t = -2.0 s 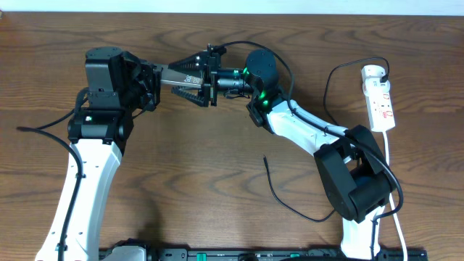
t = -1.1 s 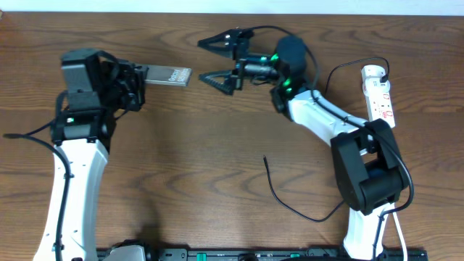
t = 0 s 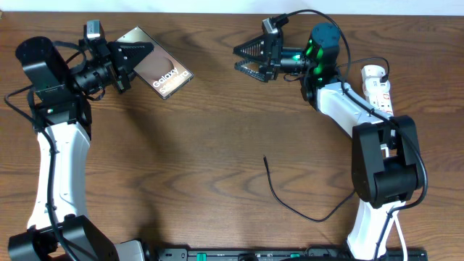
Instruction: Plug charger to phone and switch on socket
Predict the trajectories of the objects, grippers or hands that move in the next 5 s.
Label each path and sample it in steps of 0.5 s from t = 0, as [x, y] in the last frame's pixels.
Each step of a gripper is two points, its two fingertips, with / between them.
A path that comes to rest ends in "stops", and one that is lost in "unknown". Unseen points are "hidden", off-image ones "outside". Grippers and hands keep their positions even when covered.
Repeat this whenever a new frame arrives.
Galaxy smartphone: [154, 62] [162, 65] [169, 68] [195, 87] [199, 93] stops
robot's left gripper: [155, 49]/[154, 48] [155, 49]/[155, 48] [176, 56]/[176, 56] [203, 77]/[203, 77] [204, 82]/[204, 82] stops
robot's right gripper: [235, 49]/[236, 65] [254, 72]/[271, 92] [284, 98]/[320, 104] [266, 134]/[299, 129] [262, 169]/[286, 166] [257, 172]/[276, 170] [261, 167]/[275, 166] [263, 167]/[277, 166] [263, 165]/[276, 164] [259, 167]/[271, 165] [261, 165]/[270, 164]

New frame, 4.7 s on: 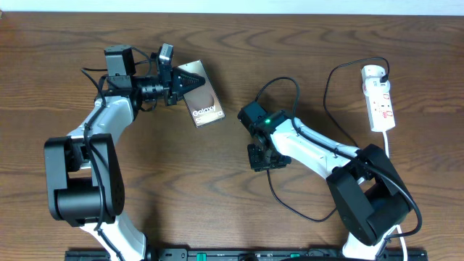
Galaxy smartphone: [199, 94] [199, 94] [199, 94] [199, 94] [199, 94] [199, 94] [188, 89] [178, 81] [177, 63] [185, 58] [190, 59]
black charger cable: [351, 139] [351, 139] [351, 139] [351, 139] [351, 139] [351, 139] [347, 148] [342, 154] [329, 147] [320, 141] [320, 141]
robot's left gripper: [204, 83]/[204, 82] [204, 83]/[204, 82] [204, 83]/[204, 82] [204, 83]/[204, 82] [204, 83]/[204, 82] [204, 83]/[204, 82] [203, 81]/[203, 81] [179, 70]/[179, 69] [180, 50]/[180, 49] [196, 47]/[196, 47] [197, 48]/[197, 47]
robot's right gripper: [259, 166]/[271, 165] [261, 166]/[270, 164] [262, 166]/[270, 166] [263, 166]/[268, 165] [265, 166]/[266, 166] [266, 166]/[266, 166] [244, 161]/[244, 161] [239, 149]/[239, 149] [226, 116]/[226, 116] [218, 113]/[218, 113] [218, 112]/[218, 112]

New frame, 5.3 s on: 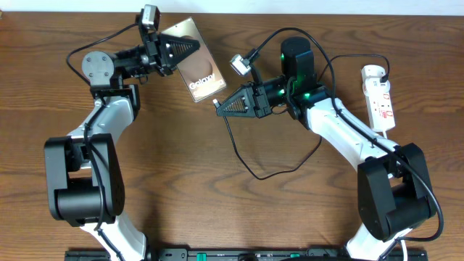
Galaxy smartphone: [194, 59] [199, 62] [199, 62] [199, 61] [199, 61] [199, 61] [200, 61] [200, 60] [199, 57] [202, 58] [203, 62]
robot's left gripper: [201, 49]/[201, 48] [207, 51]/[206, 50] [207, 51]/[206, 50] [207, 50]/[206, 50] [206, 50]/[206, 50] [206, 50]/[206, 49] [208, 50]/[208, 50] [207, 48]/[207, 47] [207, 48]/[207, 47] [212, 49]/[212, 49] [220, 61]/[220, 61]
robot's right gripper: [218, 111]/[218, 111] [220, 110]/[220, 110] [221, 109]/[221, 109] [221, 109]/[221, 109] [220, 108]/[220, 108] [220, 108]/[220, 108] [220, 108]/[220, 108] [219, 104]/[219, 104] [219, 103]/[219, 103] [220, 103]/[220, 103] [221, 97]/[220, 96]

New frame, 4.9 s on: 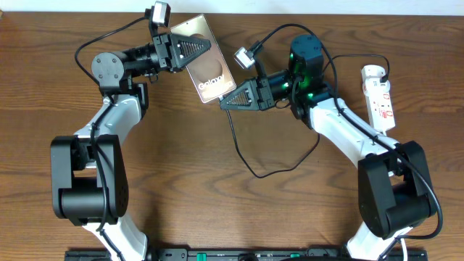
Galaxy smartphone: [203, 59] [204, 70] [173, 66] [147, 75] [160, 106] [167, 127] [168, 133] [170, 133] [173, 134] stops
black charger cable: [318, 141] [317, 141] [303, 140] [293, 142] [302, 152] [310, 158] [310, 159] [312, 159] [315, 159] stops
robot's left gripper: [212, 50]/[212, 49] [217, 66]/[217, 66] [182, 56]/[182, 55] [143, 60]/[143, 59] [163, 100]/[164, 99] [165, 119]/[165, 118] [161, 127]/[164, 124] [160, 130]/[165, 124] [161, 135]/[167, 128] [161, 139]/[167, 132] [154, 137]/[167, 122]
robot's right gripper: [221, 103]/[221, 103] [223, 96]/[220, 92] [227, 92]/[224, 88] stops

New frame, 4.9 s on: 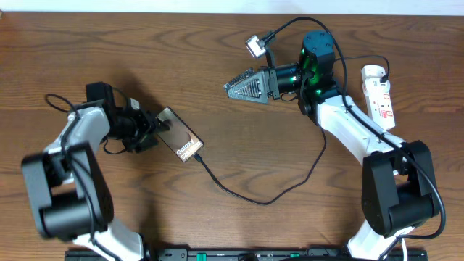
robot's left gripper: [156, 140]/[168, 126] [145, 116]/[166, 102] [147, 113]/[168, 102] [147, 113]/[168, 101] [150, 115]/[169, 99] stops
robot's right gripper: [229, 93]/[226, 88] [245, 81]/[241, 79] [267, 40]/[271, 55] [283, 83]/[308, 99] [410, 50]/[442, 71] [398, 69]/[423, 83] [385, 80]/[408, 91] [366, 81]/[390, 89] [367, 82]/[392, 92] [364, 82]/[388, 92] [360, 85]/[385, 95]

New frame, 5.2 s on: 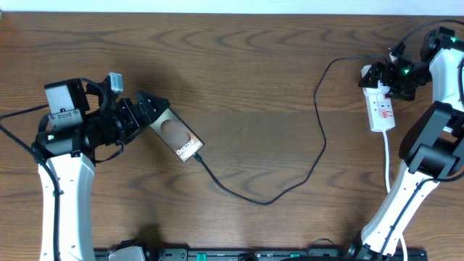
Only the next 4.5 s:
robot's left gripper: [150, 117]/[170, 102] [150, 117]/[170, 102] [141, 121]/[165, 104] [135, 128]/[160, 110] [128, 134]/[156, 118] [146, 131]/[183, 129] [142, 130]/[180, 128] [141, 130]/[179, 129] [131, 164]/[170, 163] [119, 141]/[162, 146]
robot's right gripper: [360, 84]/[385, 94] [380, 70]/[410, 82] [387, 64]/[419, 76] [368, 59]/[416, 64] [313, 116]/[350, 119] [299, 126]/[339, 128] stops

